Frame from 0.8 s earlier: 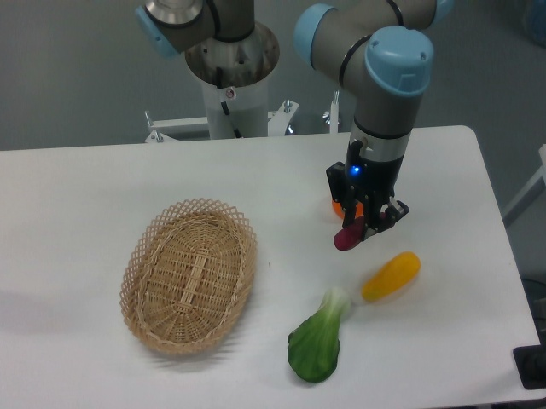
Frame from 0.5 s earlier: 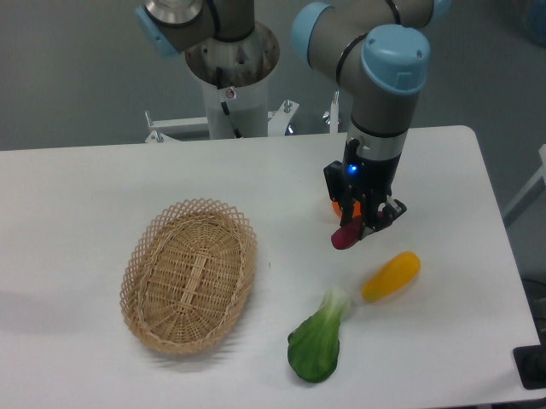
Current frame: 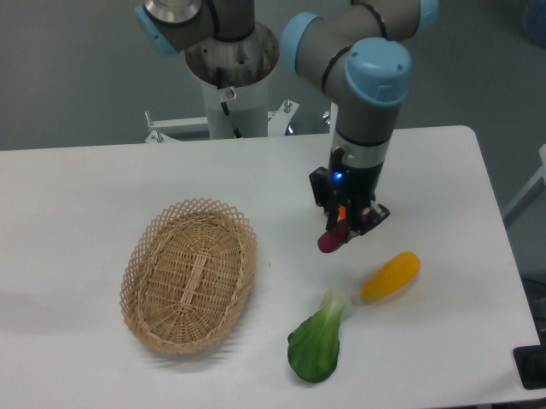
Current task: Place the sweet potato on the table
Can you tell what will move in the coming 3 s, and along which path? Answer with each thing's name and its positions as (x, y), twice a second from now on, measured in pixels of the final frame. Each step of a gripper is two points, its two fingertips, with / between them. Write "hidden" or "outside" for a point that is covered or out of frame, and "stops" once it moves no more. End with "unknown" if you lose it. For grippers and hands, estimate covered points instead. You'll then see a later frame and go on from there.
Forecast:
purple sweet potato: (346, 235) (323, 233) (300, 230) stops
gripper: (347, 236)/(336, 228) (309, 244)/(299, 236) (296, 233)/(289, 224) (297, 235)/(289, 224) (310, 249)/(285, 219) (333, 263)/(298, 237) (368, 262)/(325, 238)

